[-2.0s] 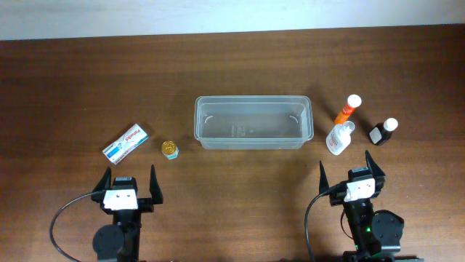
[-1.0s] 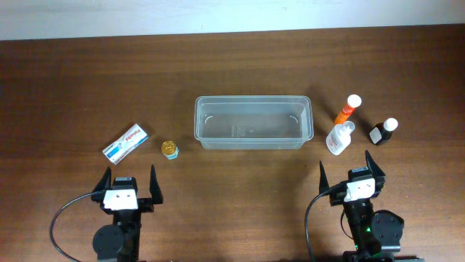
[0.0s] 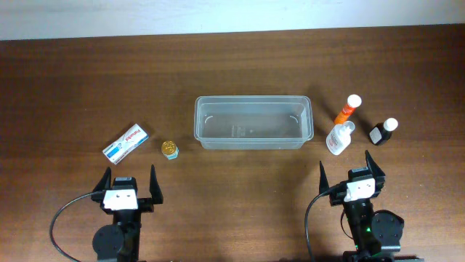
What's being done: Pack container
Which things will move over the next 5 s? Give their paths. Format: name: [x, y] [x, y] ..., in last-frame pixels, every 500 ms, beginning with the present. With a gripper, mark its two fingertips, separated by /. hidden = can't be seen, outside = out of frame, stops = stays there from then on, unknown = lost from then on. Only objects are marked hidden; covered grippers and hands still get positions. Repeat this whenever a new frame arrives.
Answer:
white bottle with clear cap: [339, 138] [339, 138] [339, 138] [339, 138] [339, 138] [339, 138] [340, 137] [340, 136] [329, 115] [309, 93] [297, 112]
robot's left gripper: [111, 169]/[151, 167] [110, 167]/[151, 164] [101, 145]/[144, 143] [105, 130]/[146, 127] [110, 127]/[149, 124] stops
robot's right gripper: [322, 163]/[361, 154] [328, 160]/[366, 156] [344, 138]/[385, 139] [340, 122]/[381, 123] [333, 129]/[369, 130] [329, 136]/[356, 134] [336, 134]/[349, 133] [339, 135]/[346, 134] [338, 118]/[344, 117] [310, 92]/[316, 92] [293, 112]/[299, 111]

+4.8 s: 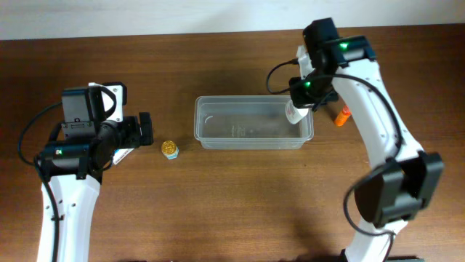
white bottle with clear cap: [298, 108] [295, 118] [301, 119] stops
orange tube with white cap: [347, 110] [347, 110] [347, 110] [347, 110] [347, 110] [347, 110] [347, 110] [348, 110] [350, 109] [347, 110] [326, 115]
robot's right gripper: [297, 105]/[302, 104] [293, 114]/[298, 114] [289, 114]/[308, 112] [292, 112]/[312, 109] [351, 80]/[388, 84] [343, 96]/[375, 99] [338, 104]/[360, 105] [344, 106]/[353, 106] [345, 109]/[350, 109] [350, 103]/[355, 103] [323, 115]/[328, 114]

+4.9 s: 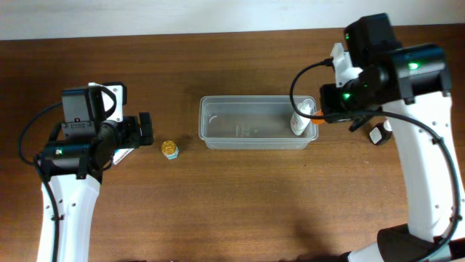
orange tube with white cap: [328, 114] [314, 126] [310, 128] [308, 129] stops
dark bottle with white cap: [383, 132] hidden hidden hidden [383, 132] [383, 132] [383, 132] [383, 132] [381, 133] [379, 135] [358, 116]
robot's right gripper: [325, 113]/[331, 113] [310, 126]/[315, 126] [305, 131]/[309, 131] [299, 131]/[312, 130] [298, 119]/[316, 116] [376, 101]/[413, 109] [372, 122]/[403, 130] [372, 124]/[395, 130] [378, 125]/[388, 128] [380, 126]/[384, 128] [371, 112]/[376, 112]

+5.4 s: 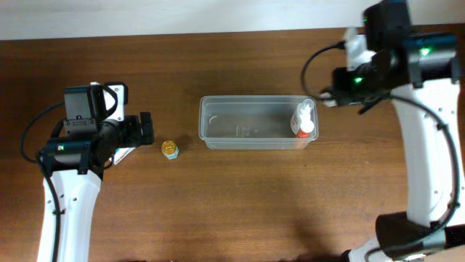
dark bottle with white cap: [335, 95] [288, 104] [280, 113] [284, 119] stops
robot's left gripper: [111, 126]/[150, 123] [111, 126]/[150, 123] [111, 126]/[150, 123] [111, 126]/[150, 123] [111, 126]/[150, 123] [111, 126]/[150, 123] [135, 124]/[171, 123] [155, 144]/[187, 145] [158, 156]/[185, 158] [166, 151]/[177, 152] [163, 140]/[175, 141]
robot's right gripper: [336, 95]/[341, 94] [290, 101]/[295, 100] [278, 108]/[282, 107] [276, 108]/[289, 105] [275, 109]/[291, 104] [348, 69]/[391, 75] [358, 101]/[397, 112] [349, 116]/[385, 127] stops

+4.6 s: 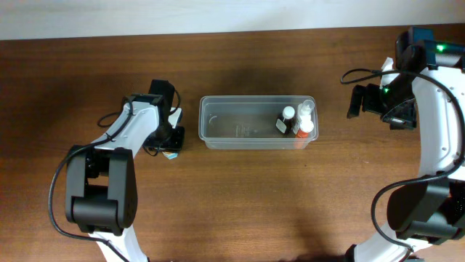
small jar with gold lid: [170, 150] hidden hidden hidden hidden hidden [262, 131] stops
robot's left gripper: [166, 151]/[177, 152] [162, 123]/[175, 124] [227, 104]/[240, 110] [259, 120]/[270, 126] [263, 124]/[275, 128] [264, 124]/[276, 127] [261, 123]/[279, 128] [236, 115]/[256, 118] [91, 102]/[131, 96] [112, 136]/[142, 142] [122, 145]/[140, 149]

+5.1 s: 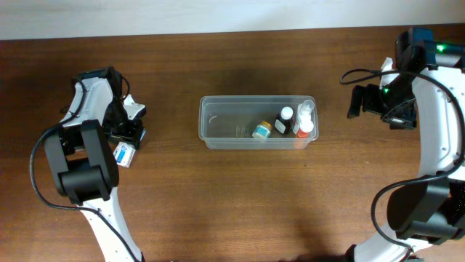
white and blue Panadol box: [128, 146] [169, 131] [211, 117] [228, 114] [230, 118] [231, 123] stops
robot's left gripper: [123, 146]/[138, 149] [133, 123]/[148, 127] [205, 93]/[216, 105] [227, 109]/[237, 123] [211, 92]/[229, 113] [110, 68]/[151, 70] [94, 88]/[135, 85] [75, 116]/[124, 114] [93, 168]/[139, 166] [97, 175]/[141, 173] [97, 176]/[141, 174]
robot's right gripper: [349, 116]/[385, 126] [349, 116]/[385, 126] [349, 116]/[385, 126] [349, 116]/[385, 126] [348, 115]/[384, 124] [314, 77]/[350, 76] [320, 84]/[358, 81] [341, 118]/[385, 116] [340, 154]/[383, 153] [338, 153]/[380, 152] [342, 158]/[385, 157]

